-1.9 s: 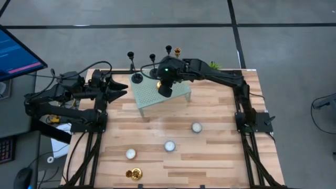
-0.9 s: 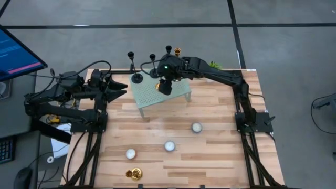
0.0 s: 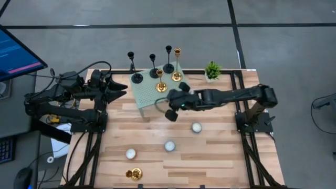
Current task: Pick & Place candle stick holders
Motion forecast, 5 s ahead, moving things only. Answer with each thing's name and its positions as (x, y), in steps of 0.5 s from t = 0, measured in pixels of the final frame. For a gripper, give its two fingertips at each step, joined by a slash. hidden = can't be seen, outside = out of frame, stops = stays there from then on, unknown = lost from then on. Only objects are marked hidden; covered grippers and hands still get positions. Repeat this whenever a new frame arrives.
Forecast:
robot's left gripper: (129, 87)/(128, 92) (129, 87)/(128, 92) (129, 87)/(128, 92) (129, 87)/(128, 92) (129, 87)/(128, 92) (129, 87)/(128, 92) (129, 87)/(128, 92) (129, 87)/(128, 92) (129, 86)/(128, 92) (129, 87)/(127, 93) (131, 121)/(129, 126)
robot's right gripper: (166, 99)/(167, 97) (163, 92)/(163, 92) (162, 88)/(162, 88) (163, 85)/(163, 85) (162, 89)/(162, 89) (162, 84)/(162, 84) (160, 85)/(160, 85) (160, 83)/(160, 83) (161, 81)/(161, 81) (156, 82)/(156, 82) (180, 94)/(180, 94)

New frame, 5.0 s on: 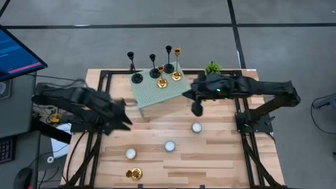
medium gold candlestick holder: (134, 174) (134, 174) (134, 174) (134, 174) (134, 173) (135, 172) (141, 138) (133, 97) (135, 80) (140, 81) (138, 79)
robot's left gripper: (131, 123)/(129, 129) (127, 147)/(124, 154) (128, 157)/(124, 166) (134, 167)/(129, 177) (138, 171)/(133, 181) (137, 174)/(136, 175) (141, 141)/(141, 142) (125, 80)/(125, 80) (129, 69)/(129, 69) (139, 75)/(139, 76) (140, 76)/(140, 76)
robot's right gripper: (182, 95)/(182, 95) (190, 108)/(191, 103) (192, 114)/(193, 107) (191, 114)/(193, 107) (193, 113)/(194, 106) (193, 112)/(194, 106) (193, 110)/(195, 106) (193, 104)/(194, 100) stops

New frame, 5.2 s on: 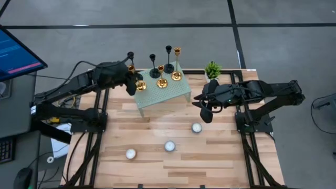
robot's left gripper: (137, 73)/(137, 73) (139, 77)/(140, 77) (140, 77)/(140, 77) (140, 76)/(141, 77) (137, 74)/(140, 78) (125, 78)/(130, 85) (120, 83)/(121, 84) stops
robot's right gripper: (192, 103)/(194, 99) (192, 103)/(194, 99) (192, 103)/(194, 99) (192, 103)/(194, 99) (191, 101)/(193, 95) (177, 92)/(181, 86) (167, 82)/(167, 81) (166, 84)/(166, 84) (166, 82)/(166, 82) (162, 82)/(162, 82) (163, 81)/(163, 81)

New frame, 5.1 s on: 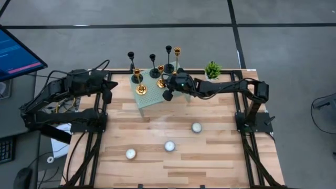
white candle in grey cup: (196, 128) (196, 128) (196, 128) (196, 128) (196, 128) (196, 128) (196, 128) (196, 128) (196, 128) (194, 117) (190, 99)
robot's right gripper: (163, 81)/(163, 81) (162, 80)/(162, 80) (162, 80)/(162, 80) (162, 78)/(162, 78) (183, 94)/(183, 94) (207, 129)/(209, 121) (198, 133)/(200, 121) (194, 135)/(195, 122) (194, 134)/(195, 125) (196, 130)/(197, 122) (187, 106)/(189, 98)

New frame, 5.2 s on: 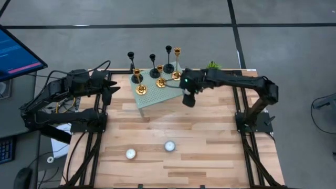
white candle in grey cup: (188, 92) (185, 86) (183, 86) stops
robot's left gripper: (118, 83)/(121, 88) (118, 83)/(121, 88) (118, 83)/(121, 88) (118, 83)/(121, 88) (118, 83)/(121, 88) (118, 83)/(121, 88) (118, 84)/(121, 88) (121, 91)/(123, 96) (125, 117)/(125, 121) (126, 137)/(126, 142) (130, 138)/(130, 147)
robot's right gripper: (184, 98)/(187, 89) (181, 91)/(184, 82) (178, 90)/(181, 81) (178, 92)/(181, 83) (178, 93)/(181, 83) (178, 91)/(181, 80) (197, 97)/(202, 86) (203, 119)/(208, 107) (197, 127)/(202, 116) (200, 128)/(204, 116) (201, 129)/(205, 116)

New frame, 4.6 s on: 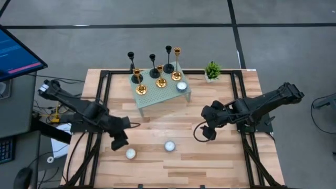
white candle in peach cup: (131, 154) (131, 154) (131, 154) (131, 154) (132, 153) (132, 150) (133, 147) (143, 130) (157, 108) (165, 98) (164, 95)
robot's left gripper: (127, 138)/(127, 143) (131, 139)/(131, 149) (130, 146)/(131, 159) (134, 147)/(135, 161) (132, 148)/(133, 161) (132, 149)/(133, 161) (131, 149)/(132, 159) (144, 118)/(148, 125) (156, 97)/(163, 102) (164, 95)/(172, 100) (162, 91)/(171, 95)

